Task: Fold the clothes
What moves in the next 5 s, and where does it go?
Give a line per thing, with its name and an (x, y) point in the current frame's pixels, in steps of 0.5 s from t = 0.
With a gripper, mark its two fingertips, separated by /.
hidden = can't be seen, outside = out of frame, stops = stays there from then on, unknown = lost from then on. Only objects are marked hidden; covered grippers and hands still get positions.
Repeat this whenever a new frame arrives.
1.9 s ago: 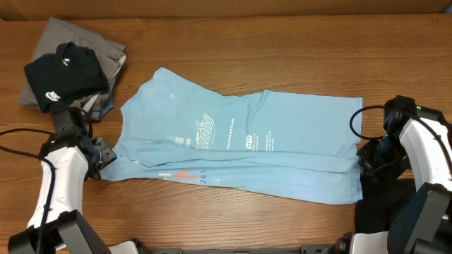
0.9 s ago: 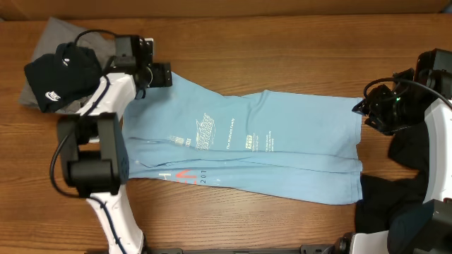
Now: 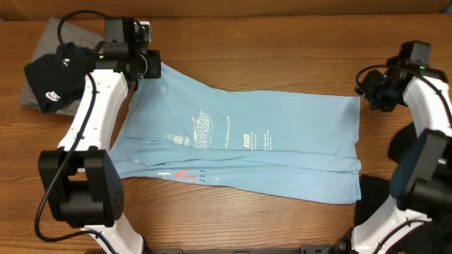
light blue t-shirt: (237, 138) (237, 138) (242, 138) (238, 149) (233, 157) (230, 159) (227, 159) (207, 158) (197, 159) (221, 156) (230, 154)
robot's left gripper: (151, 63)/(151, 63) (150, 67)/(150, 67) (142, 78)/(142, 78) (135, 97)/(137, 97) (120, 130)/(124, 129) (111, 132)/(127, 129) (137, 150)/(139, 149) (101, 158)/(105, 155) (104, 158)/(113, 152) (77, 129)/(89, 121) (79, 131)/(91, 122)
robot's right gripper: (356, 89)/(369, 99) (357, 101)/(358, 102) (374, 88)/(374, 88) (370, 113)/(370, 113) (379, 156)/(379, 156) (364, 160)/(382, 173) (343, 138)/(359, 151) (335, 147)/(356, 164) (303, 158)/(309, 162) (360, 136)/(360, 137) (308, 140)/(318, 144)

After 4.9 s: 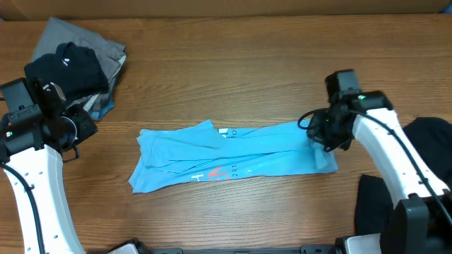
light blue t-shirt: (230, 154) (230, 153) (230, 153) (242, 151) (253, 148) (258, 147) (245, 149) (239, 149) (240, 150) (223, 147) (193, 141)
robot's left gripper: (79, 131)/(91, 122) (79, 131)/(92, 122) (85, 128)/(98, 120) (84, 128)/(98, 120) (84, 128)/(99, 119) (84, 127)/(98, 118) (85, 127)/(99, 118) (127, 142)/(149, 133) (188, 148)/(199, 147) (136, 120)/(137, 120) (181, 122)/(191, 121)
robot's right gripper: (316, 138)/(318, 139) (322, 124)/(343, 135) (304, 136)/(304, 136) (318, 129)/(334, 138) (313, 141)/(313, 142) (336, 125)/(337, 126) (275, 134)/(285, 135) (286, 122)/(299, 125) (294, 118)/(309, 122) stops

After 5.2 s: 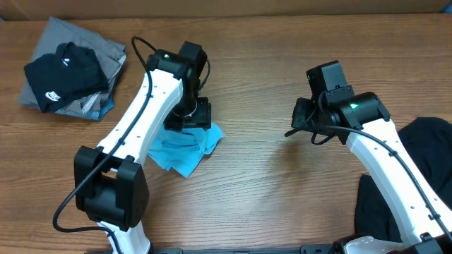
light blue t-shirt: (182, 139) (181, 138) (181, 138) (181, 138) (183, 140) (188, 146) stops
robot's left gripper: (180, 130)/(204, 128) (134, 118)/(153, 114) (174, 151)/(174, 151) (159, 146)/(175, 145) (178, 162)/(178, 162) (196, 174)/(203, 174) (138, 161)/(162, 154) (150, 165)/(160, 162) (151, 165)/(161, 162) (150, 165)/(161, 161) (147, 170)/(162, 165)
robot's right gripper: (295, 117)/(310, 121) (296, 119)/(311, 122) (296, 118)/(311, 122) (294, 117)/(312, 121) (294, 118)/(312, 122) (294, 117)/(312, 121) (277, 110)/(293, 113) (205, 131)/(223, 128) (207, 136)/(211, 135) (237, 127)/(255, 125) (212, 135)/(224, 132)

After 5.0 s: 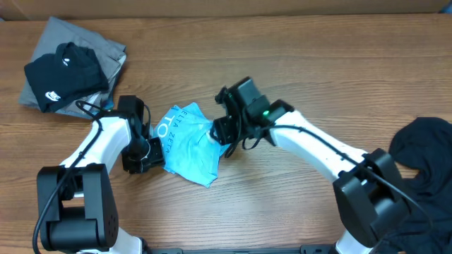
light blue t-shirt: (189, 143) (191, 144) (195, 146) (196, 146) (198, 146) (200, 148) (177, 113) (130, 60) (94, 67) (58, 73) (54, 74)
robot's left gripper: (147, 170)/(162, 165) (138, 144)/(158, 138) (137, 149)/(159, 144) (143, 157)/(170, 142) (166, 155)/(184, 133) (192, 153)/(197, 147) (175, 137)/(177, 135) (75, 50)/(78, 47) (60, 91)/(65, 62) (19, 85)/(33, 55) (98, 100)/(149, 118)
robot's right gripper: (212, 135)/(224, 132) (222, 139)/(222, 139) (243, 143)/(257, 142) (207, 143)/(212, 142) (209, 147)/(213, 147) (211, 148)/(214, 148) (232, 122)/(238, 123) (248, 120)/(254, 120) (252, 128)/(258, 129) (253, 129)/(258, 130) (280, 112)/(311, 109)

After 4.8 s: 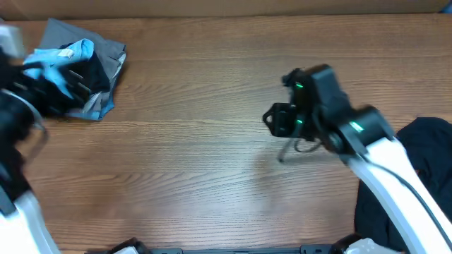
robot's left gripper: (55, 66)/(101, 66) (98, 138)/(150, 156) (94, 137)/(147, 153) (93, 137)/(146, 153) (93, 137)/(146, 153) (93, 137)/(146, 153) (94, 137)/(147, 153) (125, 121)/(170, 142) (143, 140)/(181, 156) (148, 144)/(184, 162) (148, 144)/(184, 162)
robot's right gripper: (267, 118)/(277, 118) (308, 131)/(345, 120) (310, 146)/(349, 139) (326, 121)/(367, 116) (312, 145)/(348, 139) (310, 148)/(344, 143) stops

